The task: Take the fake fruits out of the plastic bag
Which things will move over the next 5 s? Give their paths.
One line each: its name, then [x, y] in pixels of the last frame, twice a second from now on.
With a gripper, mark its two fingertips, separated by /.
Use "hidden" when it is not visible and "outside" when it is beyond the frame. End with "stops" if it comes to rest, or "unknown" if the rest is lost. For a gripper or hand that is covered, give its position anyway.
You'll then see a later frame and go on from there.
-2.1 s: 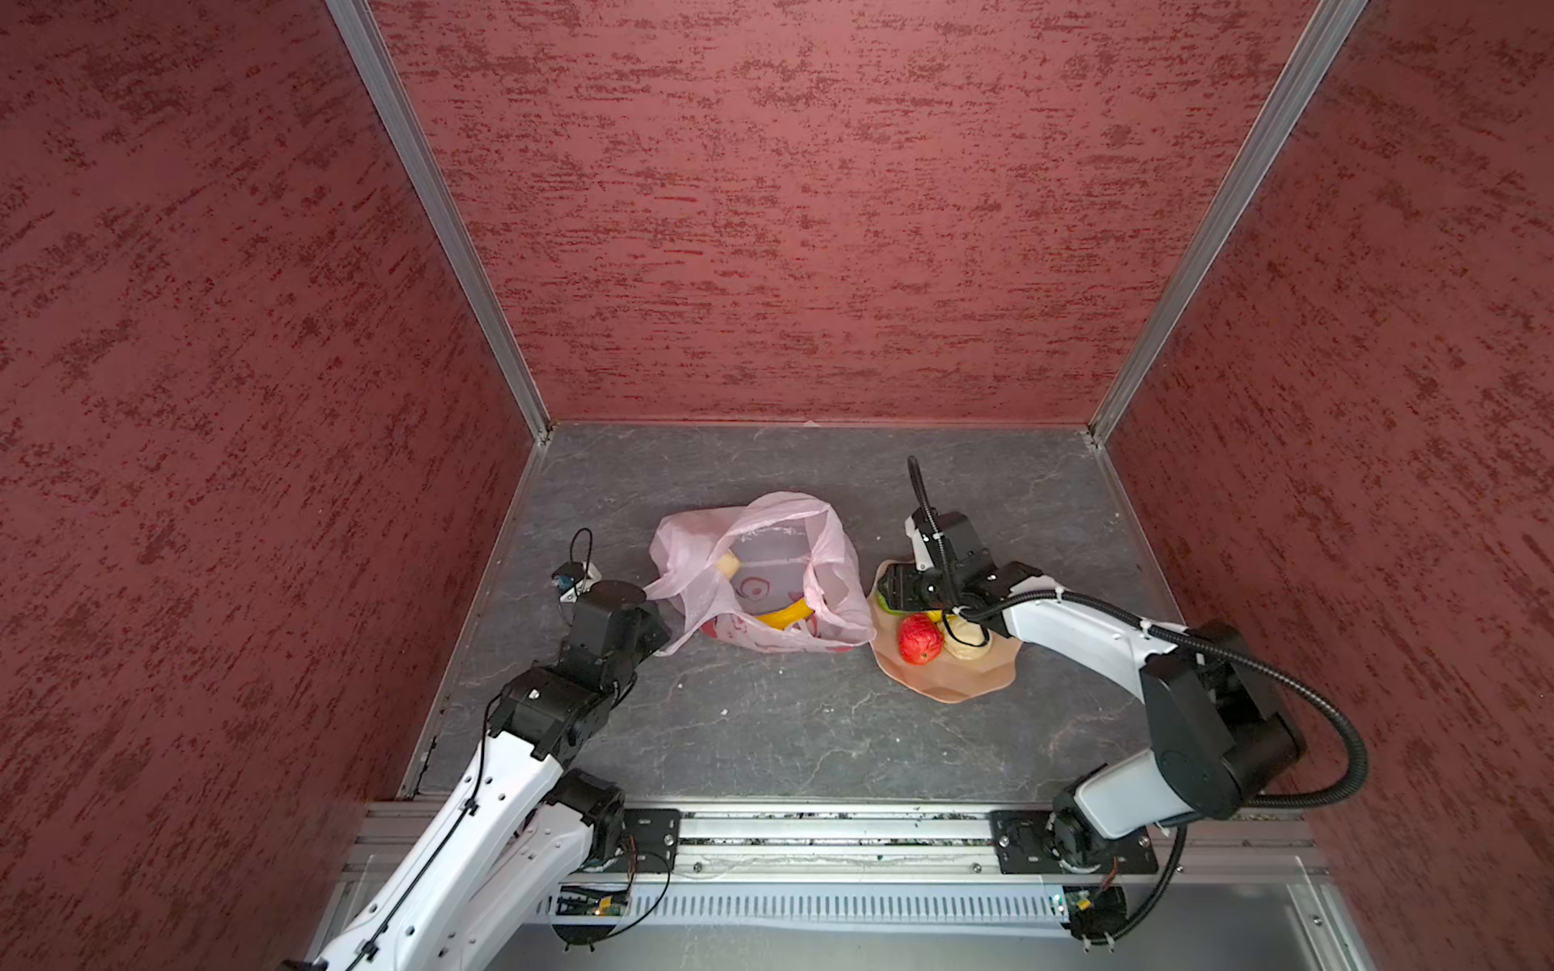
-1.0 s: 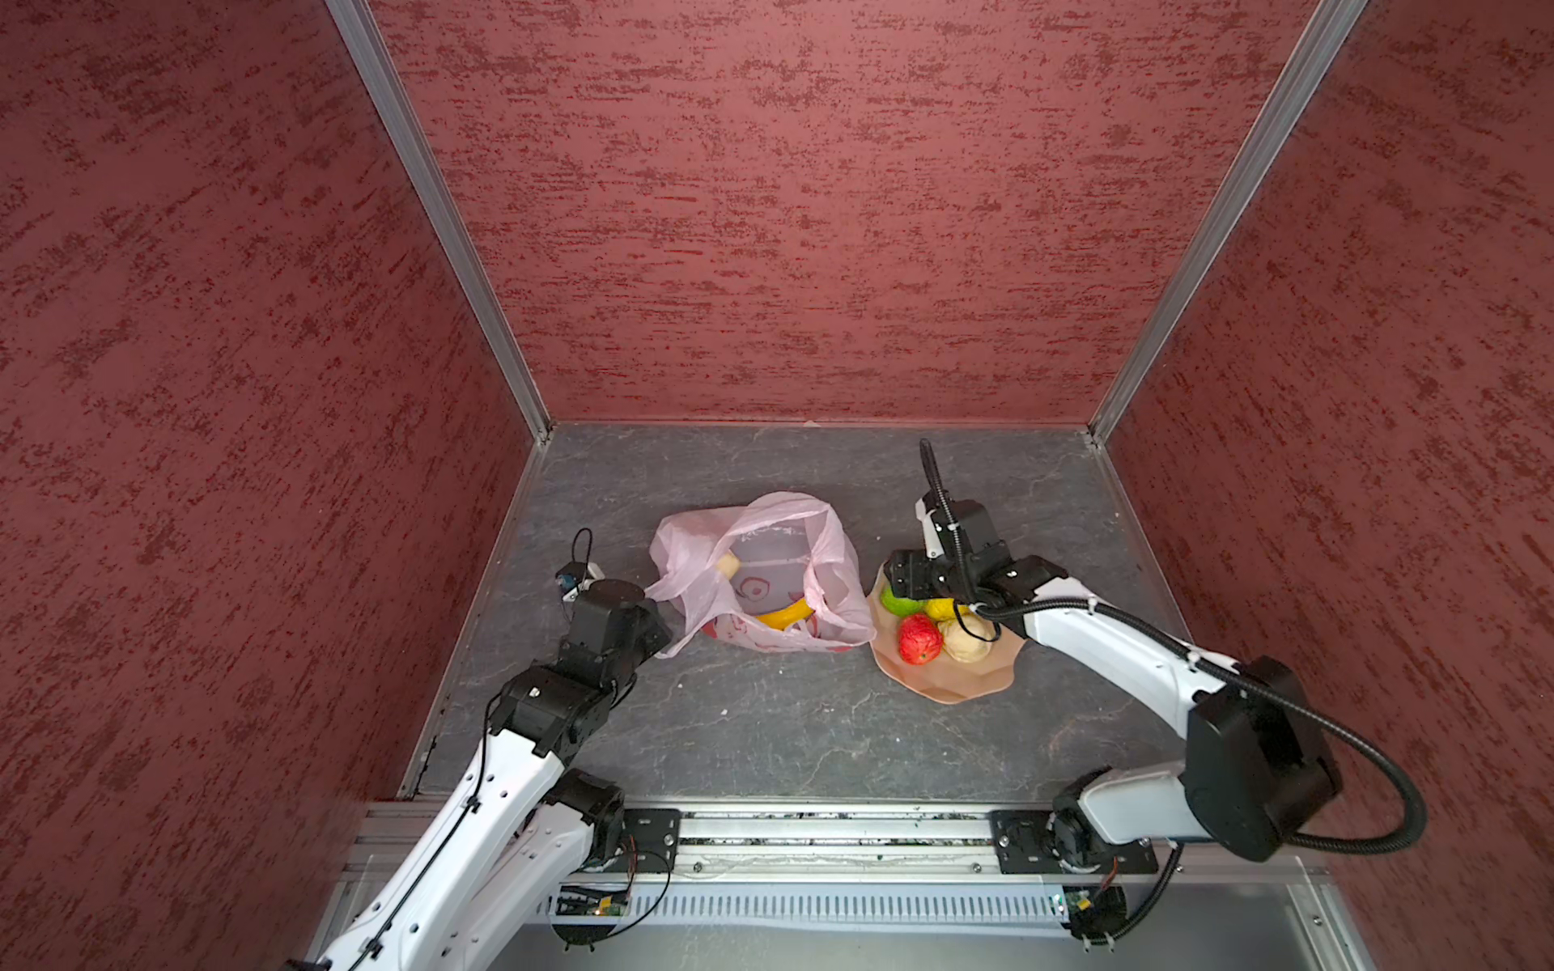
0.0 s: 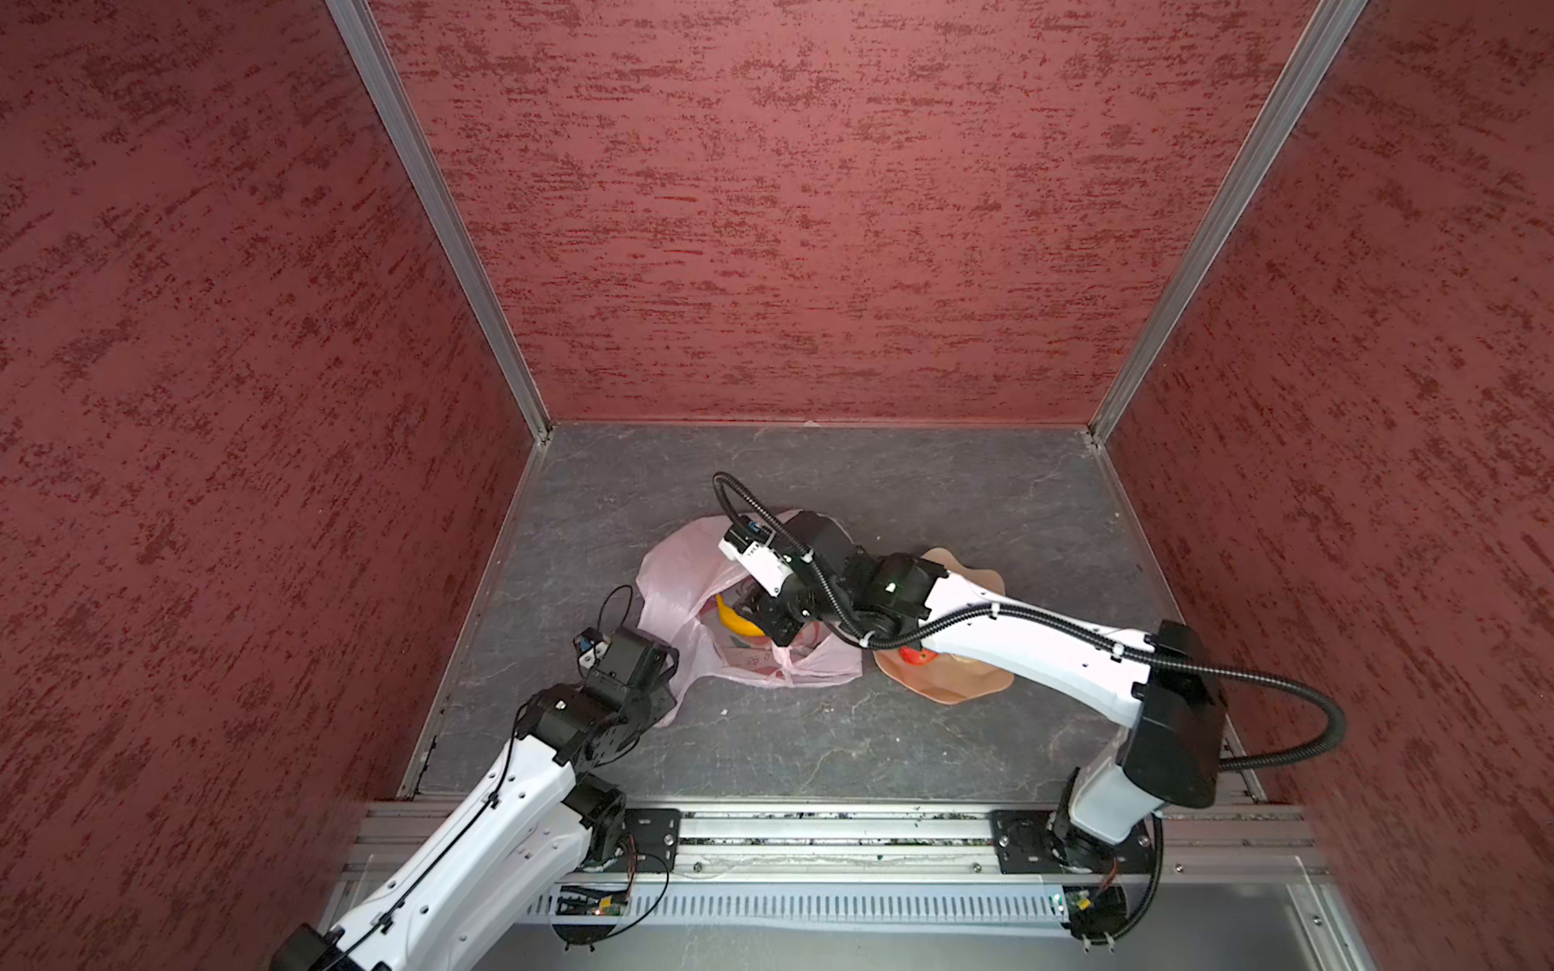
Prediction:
robot's left gripper: [647, 703]/[653, 698] [643, 701]/[649, 696] [636, 712]/[642, 707] [638, 713]/[643, 708] [645, 694]/[651, 689] [648, 691]/[654, 685] [653, 709]/[659, 704] [661, 711]/[666, 706] stops
robot's right gripper: [737, 608]/[750, 591] [749, 629]/[761, 614] [732, 617]/[746, 607] [715, 589]/[733, 581] [709, 569]/[732, 559] [703, 564]/[742, 549] [699, 564]/[744, 550] [693, 554]/[738, 544] [690, 547]/[733, 541] [699, 547]/[735, 544] [708, 549]/[740, 547]

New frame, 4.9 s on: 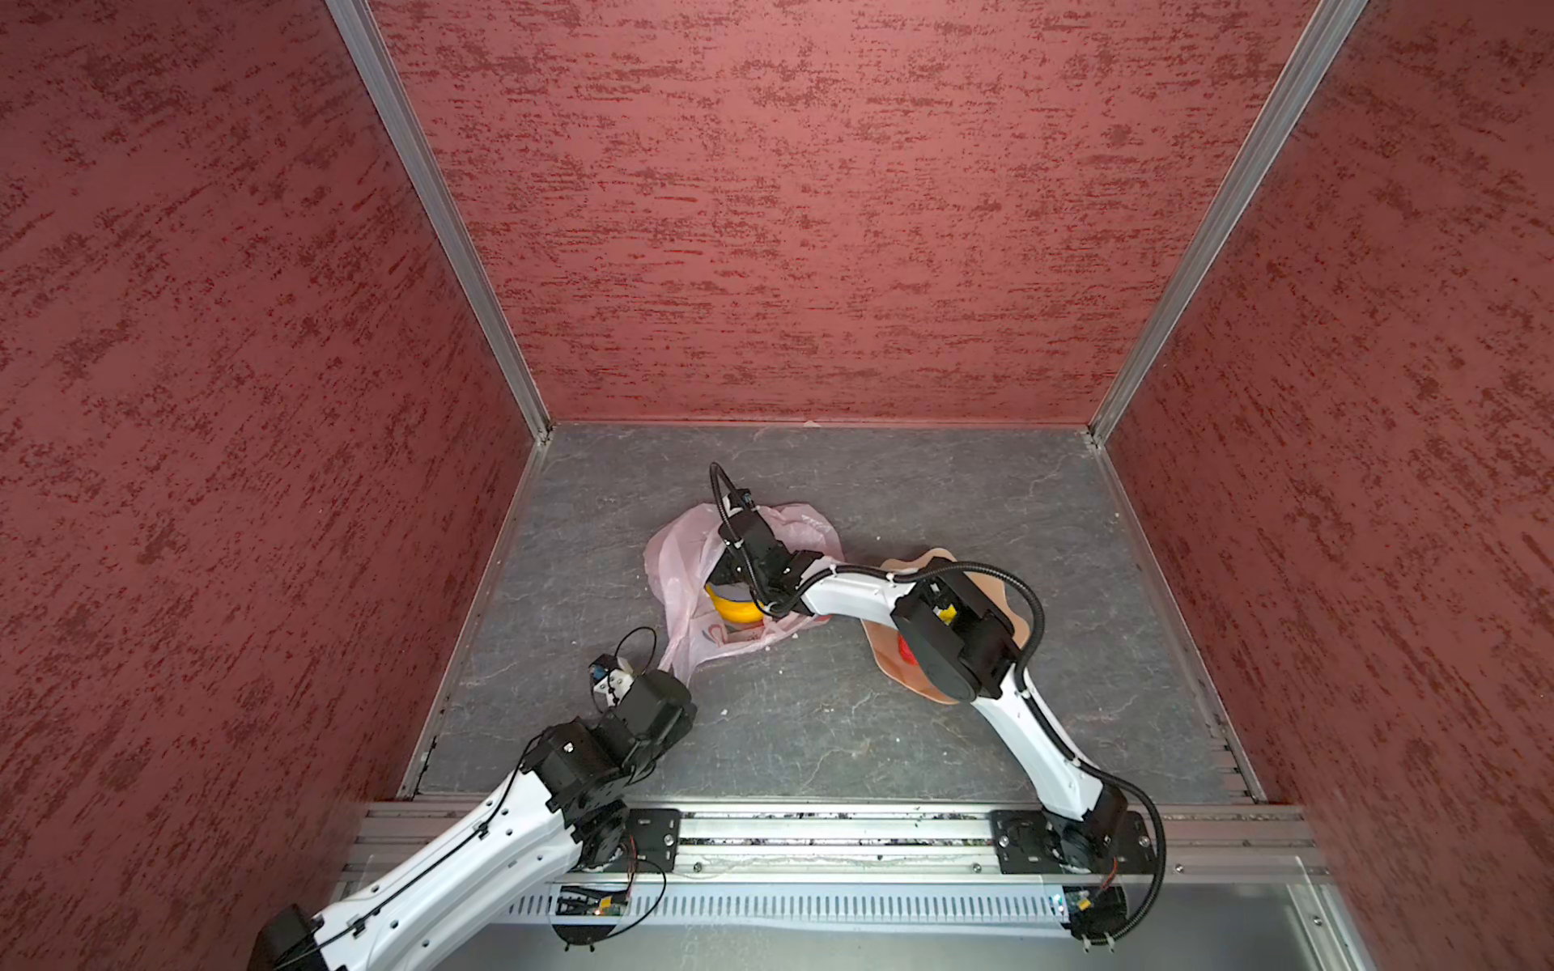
beige fake pear: hidden hidden [748, 563] [751, 566] [754, 567] [753, 543] [851, 490] [952, 539] [981, 569] [982, 574] [981, 582]
yellow fake banana: [745, 609] [753, 613] [765, 611] stops
robot's left gripper: [670, 717]/[675, 712] [665, 704]/[671, 699] [664, 677]/[670, 672] [661, 629]/[668, 625] [650, 629]/[658, 624] [642, 632]/[649, 627] [634, 638]/[641, 632] stops
robot's right gripper: [705, 548]/[738, 545] [720, 560]/[753, 557] [731, 565]/[764, 557] [736, 583]/[767, 569] [739, 582]/[769, 565] [736, 558]/[766, 538] [815, 486]/[850, 474] [954, 518]/[989, 529] [983, 545]/[1014, 566] [980, 551]/[1010, 573] [978, 558]/[1007, 580]

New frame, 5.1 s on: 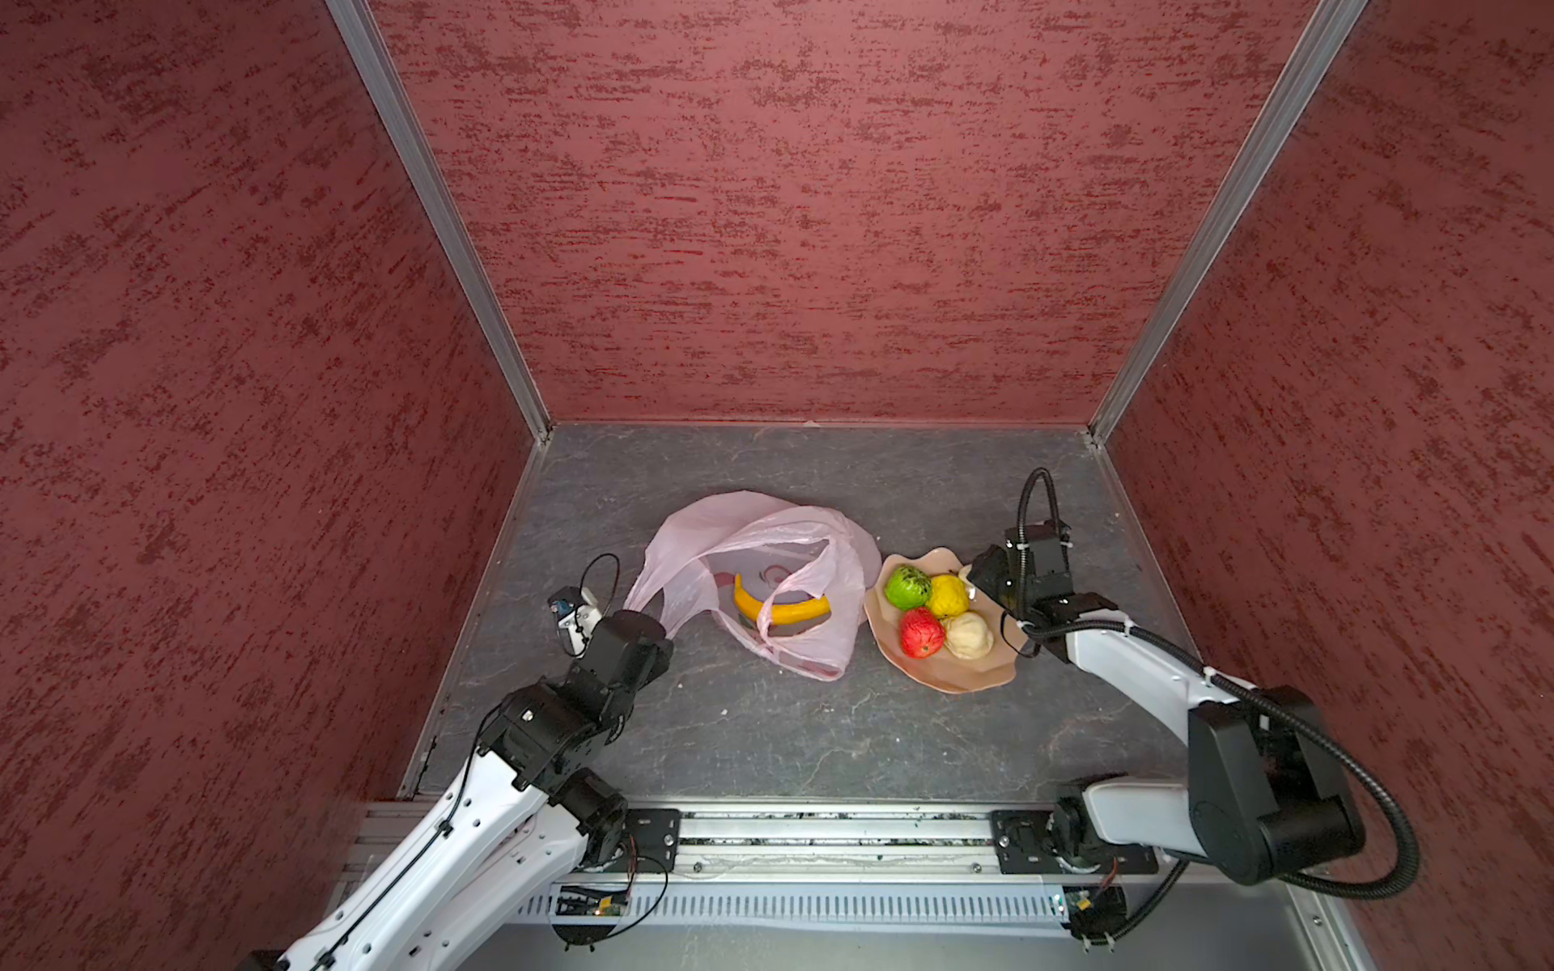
robot's left gripper: [631, 642]/[639, 636] [631, 641]/[639, 635] [626, 642]/[634, 636] [623, 647]/[631, 641] [620, 650]/[629, 644] [630, 648]/[639, 643] [649, 661]/[656, 657] [644, 664]/[651, 659] [642, 668]/[649, 664] [633, 685]/[640, 680] [631, 695]/[638, 690]
robot's right gripper: [978, 560]/[1007, 582] [974, 559]/[1002, 581] [963, 563]/[992, 586] [961, 566]/[993, 592] [963, 564]/[998, 594] [961, 537]/[997, 553] [790, 522]/[811, 511] [736, 591]/[745, 583] [751, 604]/[760, 594] [765, 670]/[773, 660] [759, 638]/[769, 624]

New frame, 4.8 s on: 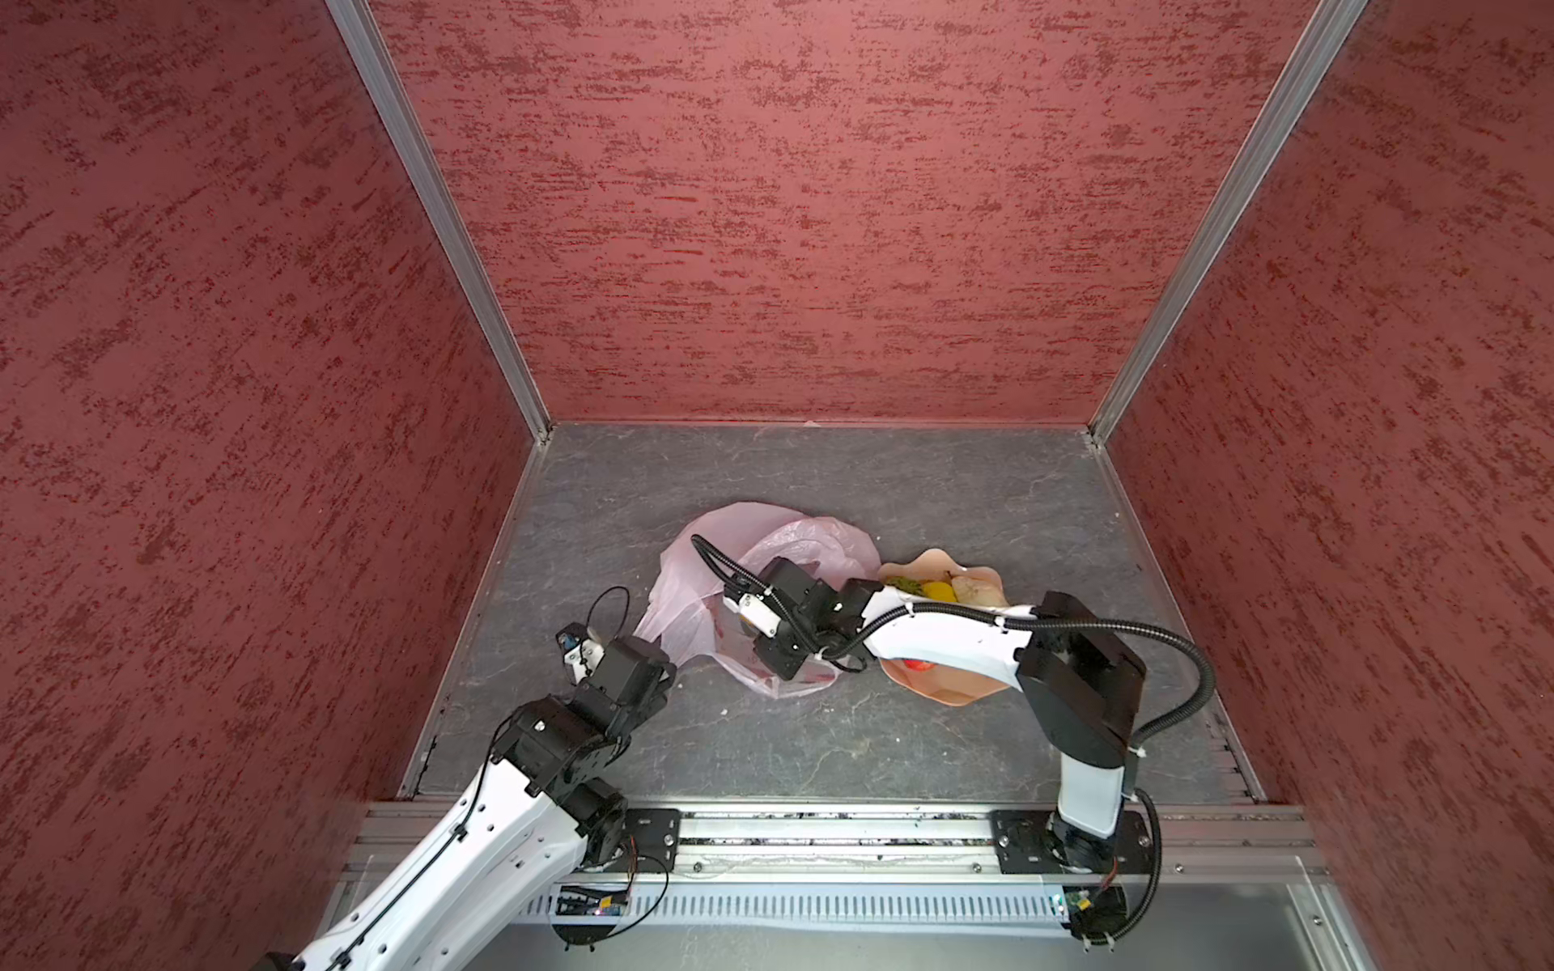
yellow fake banana: hidden [772, 617] [772, 619] [772, 617] [774, 617] [777, 617] [773, 614] [767, 610] [761, 605] [756, 595] [745, 586]
robot's left gripper: [632, 689]/[639, 684] [632, 698]/[639, 693] [633, 700]/[639, 695] [633, 700]/[639, 695] [634, 698]/[640, 694] [635, 696]/[641, 692] [636, 691]/[643, 687] [638, 665]/[645, 659] [640, 649]/[648, 643] stops
robot's right gripper: [760, 653]/[769, 641] [748, 611]/[760, 594] [750, 611]/[763, 591] [747, 622]/[760, 601] [750, 629]/[763, 607] [750, 627]/[761, 609] [751, 625]/[760, 611] [742, 616]/[750, 602] [735, 616]/[743, 601] [733, 603]/[741, 588] [721, 594]/[729, 579]

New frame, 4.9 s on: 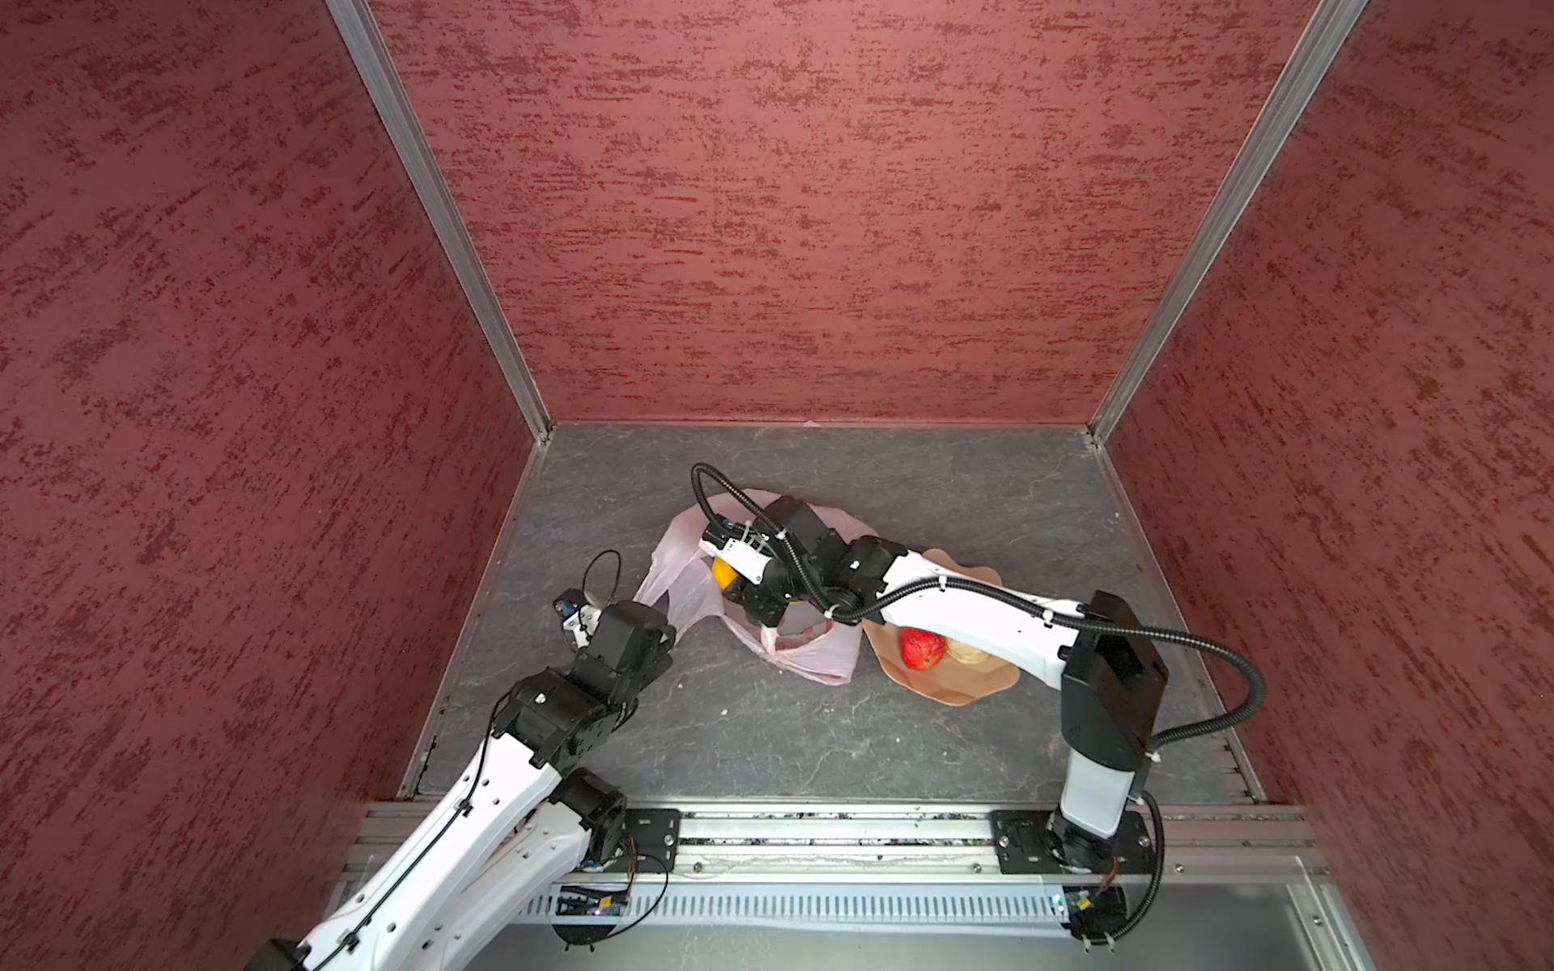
yellow fake banana: [748, 587] [732, 579] [717, 554] [733, 500] [796, 524] [868, 568] [940, 613] [950, 627] stops
robot's left gripper: [636, 649]/[644, 643] [635, 649]/[643, 644] [636, 649]/[643, 644] [634, 653]/[642, 647] [634, 652]/[641, 646] [635, 651]/[643, 645] [635, 651]/[643, 645] [635, 651]/[643, 645] [636, 650]/[644, 644] [642, 640]/[650, 634] [639, 617]/[647, 611]
robot's right gripper: [725, 596]/[734, 581] [704, 591]/[712, 576] [693, 577]/[700, 560] [700, 518]/[711, 502] [879, 467]/[896, 463] [920, 521]/[936, 523] [920, 556]/[936, 560] [921, 569]/[937, 575] [919, 575]/[939, 583] stops

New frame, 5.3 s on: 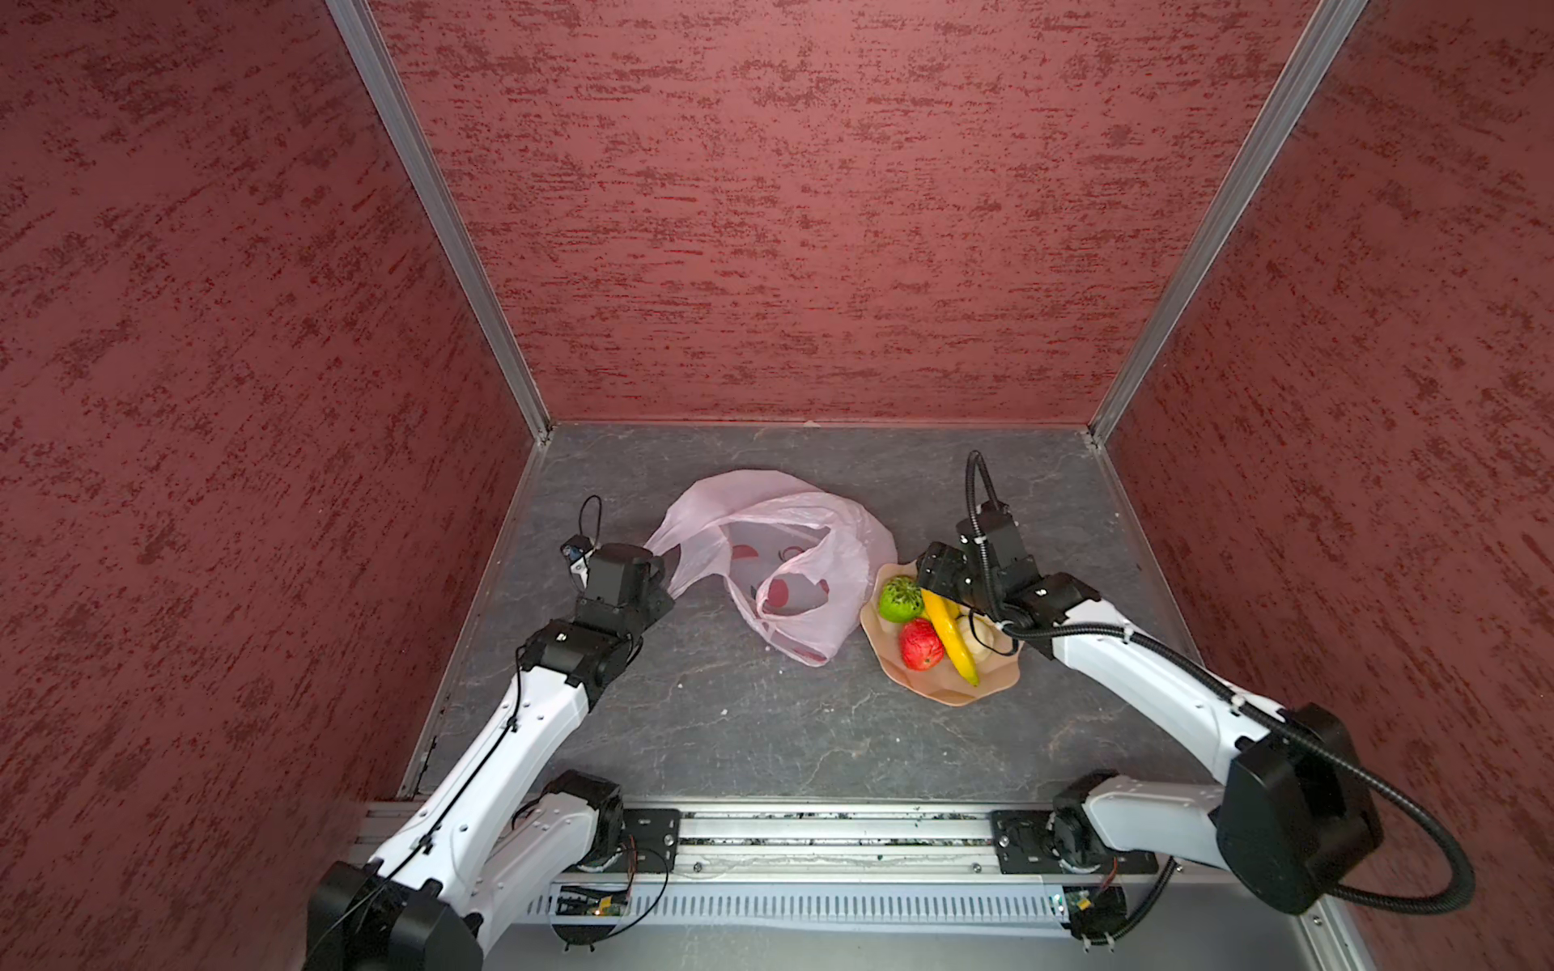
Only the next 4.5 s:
pink plastic bag: [777, 558] [777, 539] [743, 513] [714, 488] [696, 474] stops
robot's left gripper: [639, 592]/[646, 587] [616, 525]/[621, 520] [594, 458]/[598, 453] [553, 455]/[557, 449] [548, 471]/[565, 449] [571, 482]/[600, 449] [629, 557]/[684, 529] [669, 605]/[734, 596] stops
robot's right gripper: [920, 561]/[961, 578] [929, 555]/[975, 571] [924, 535]/[973, 550] [915, 524]/[964, 537] [916, 524]/[965, 537] [916, 527]/[963, 540] [930, 536]/[978, 548] [1025, 578]/[1037, 584] [1045, 615]/[1055, 621] [1022, 612]/[1031, 618]

